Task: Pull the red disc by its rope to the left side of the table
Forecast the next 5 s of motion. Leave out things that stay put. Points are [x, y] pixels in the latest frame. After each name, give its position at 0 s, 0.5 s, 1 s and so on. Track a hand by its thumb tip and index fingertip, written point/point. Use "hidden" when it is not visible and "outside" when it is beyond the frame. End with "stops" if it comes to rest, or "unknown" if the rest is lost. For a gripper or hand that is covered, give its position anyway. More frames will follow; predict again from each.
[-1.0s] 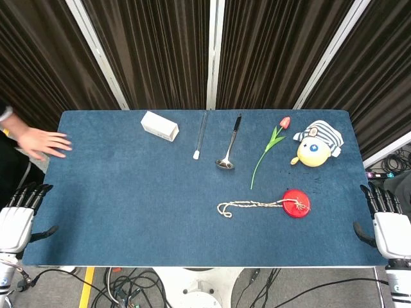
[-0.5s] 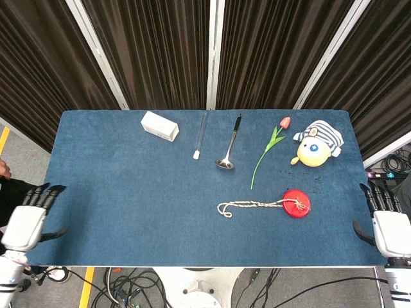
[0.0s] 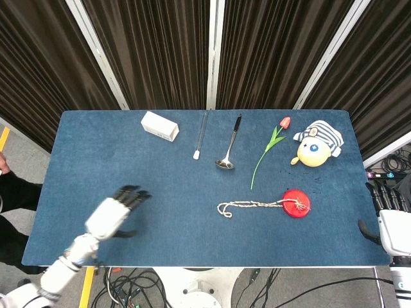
red disc: [296, 203] [296, 203] [296, 203] [296, 203] [296, 203] [296, 203] [292, 203] [265, 200] [196, 193] [135, 189] [114, 190]
beige twisted rope: [259, 206] [259, 206] [259, 206] [259, 206] [259, 206] [260, 206] [255, 205] [227, 200] [153, 191] [90, 185] [73, 184]
left robot hand: [136, 232]/[152, 196] [193, 232]/[217, 205] [207, 224]/[232, 200] [211, 228]/[234, 208] [208, 225]/[232, 205] [209, 221]/[229, 205] [208, 215]/[220, 204] [184, 206]/[193, 194] [114, 195]/[119, 183] [52, 184]/[53, 174] [37, 175]/[36, 166]
right robot hand: [360, 220]/[367, 183] [365, 221]/[372, 184] [371, 221]/[378, 184] [376, 223]/[385, 185] [375, 223]/[384, 185] [374, 223]/[384, 185] [374, 223]/[383, 185] [370, 222]/[379, 185] [365, 222]/[372, 185] [360, 221]/[366, 185] [357, 221]/[362, 185]
human hand: outside [13, 155]/[19, 150] [9, 183]/[13, 178] outside outside outside outside outside outside outside outside

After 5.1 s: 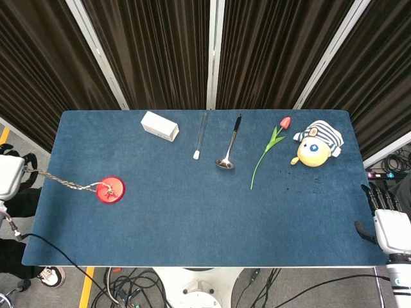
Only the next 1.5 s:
beige twisted rope: [71, 184] [99, 186] [121, 196] [121, 196]
left robot hand: [35, 173]/[35, 165] [91, 176]/[95, 161] [103, 199]/[114, 158] [67, 201]/[67, 156]

